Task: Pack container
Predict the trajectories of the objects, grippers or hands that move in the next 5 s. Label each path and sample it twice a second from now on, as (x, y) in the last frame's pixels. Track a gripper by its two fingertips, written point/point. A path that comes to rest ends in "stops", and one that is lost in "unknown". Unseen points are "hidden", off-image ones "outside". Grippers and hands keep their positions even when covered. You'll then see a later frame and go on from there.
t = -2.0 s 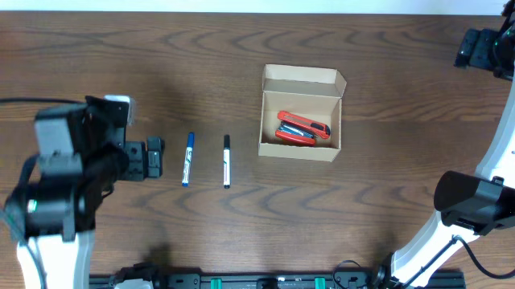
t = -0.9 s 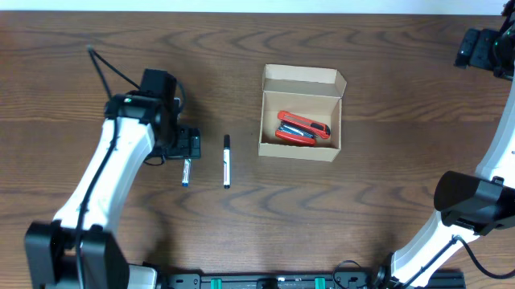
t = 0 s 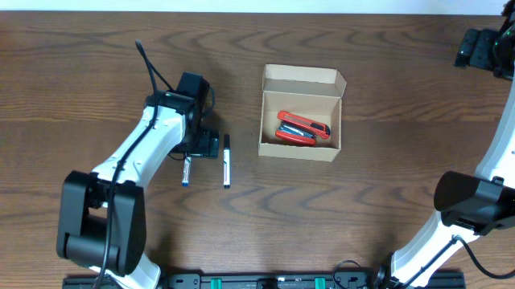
robot's left gripper: (173, 151)/(209, 154) (165, 152)/(200, 152) (166, 154)/(201, 154) (164, 158)/(199, 159) (164, 164)/(199, 164) (167, 162)/(201, 161) (172, 162)/(199, 161) (181, 162)/(190, 161) (184, 163)/(185, 162) (185, 160)/(186, 160) (171, 160)/(200, 160)

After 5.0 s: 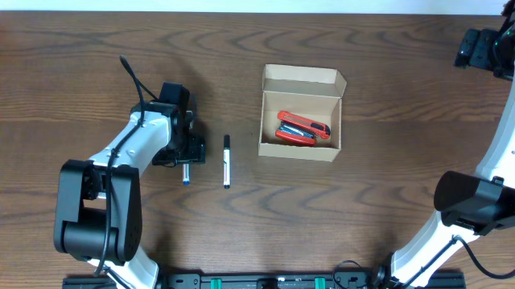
blue-capped marker: (186, 157) (188, 157) (188, 157) (188, 158) (188, 157) (189, 157) (215, 134) (260, 124) (286, 111) (293, 110) (294, 117)
robot's left gripper: (171, 160)/(200, 160) (172, 160)/(199, 160) (172, 163)/(198, 163) (172, 166)/(197, 166) (183, 166)/(186, 166) (186, 166)/(187, 166) (218, 119)/(219, 119) (272, 125)/(273, 126) (282, 118)/(283, 119) (286, 120)/(288, 120) (289, 122)/(290, 123)

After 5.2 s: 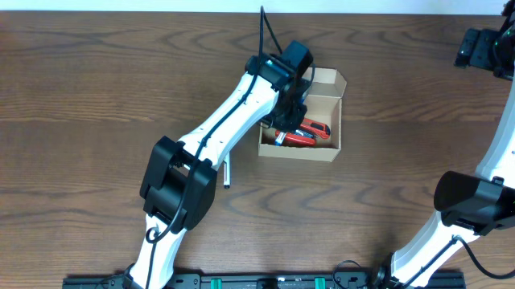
blue-capped marker: (293, 119) (286, 127) (284, 128) stops
robot's left gripper: (287, 127)/(288, 128) (278, 130)/(293, 138) (275, 113)/(294, 123) (204, 92)/(230, 100) (193, 97)/(221, 100) (187, 131)/(215, 133) (209, 163)/(233, 165) (214, 166)/(236, 167) (209, 162)/(231, 163) (207, 169)/(228, 170) (215, 169)/(236, 171)

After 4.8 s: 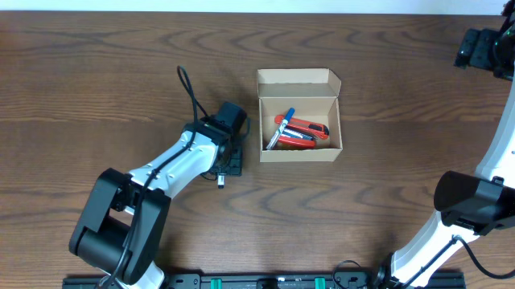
black-capped marker: (223, 161) (224, 161) (226, 164) (236, 128) (264, 108) (282, 113) (288, 117) (293, 122) stops
robot's left gripper: (213, 167)/(235, 168) (216, 168)/(235, 169) (226, 168)/(227, 168) (235, 135)/(236, 135) (260, 108)/(262, 109) (279, 110)/(280, 111) (287, 109)/(288, 110) (293, 126)/(294, 127) (293, 130)/(294, 130) (288, 130)/(291, 131) (276, 127)/(299, 137)

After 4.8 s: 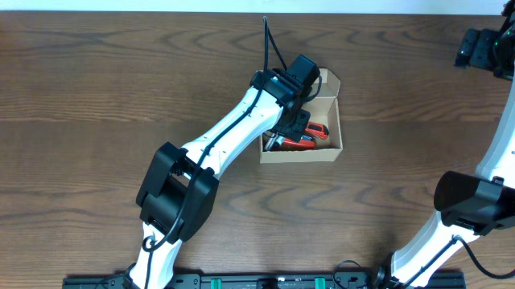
robot's left gripper: (280, 127)/(298, 134) (264, 97)/(294, 111) (140, 41)/(191, 44) (44, 52)/(96, 40) (142, 76)/(167, 68) (196, 75)/(197, 74) (201, 79)/(202, 79) (212, 87)/(212, 87) (223, 90)/(223, 89) (239, 86)/(239, 86) (245, 90)/(245, 89)
robot's right gripper: (466, 61)/outside (466, 61)/outside (466, 61)/outside (443, 40)/(484, 63) (409, 34)/(441, 55) (372, 67)/(372, 67) (358, 81)/(358, 81) (341, 88)/(341, 88) (338, 93)/(338, 93) (336, 100)/(336, 100) (334, 99)/(334, 99)

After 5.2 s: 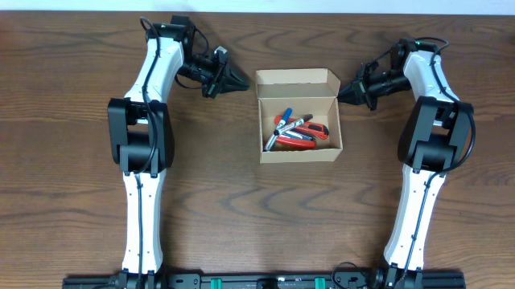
cardboard box with hinged lid: (299, 116) (299, 116) (299, 116) (299, 116) (299, 113) (300, 107) (303, 100) (304, 113) (302, 125) stops
robot's left gripper: (248, 86)/(248, 86) (252, 84)/(252, 83) (249, 88)/(249, 88) (254, 94)/(254, 94) (259, 93)/(259, 93) (259, 91)/(259, 90) (259, 69)/(259, 68) (257, 77)/(257, 76) (236, 76)/(237, 75) (192, 70)/(194, 70) (163, 66)/(168, 67)
robot's right gripper: (334, 98)/(334, 98) (332, 97)/(332, 97) (331, 97)/(331, 97) (331, 96)/(331, 96) (326, 94)/(326, 94) (325, 90)/(325, 90) (331, 73)/(331, 73) (332, 84)/(332, 84) (315, 101)/(317, 102) (306, 122)/(306, 122) (303, 133)/(303, 133)

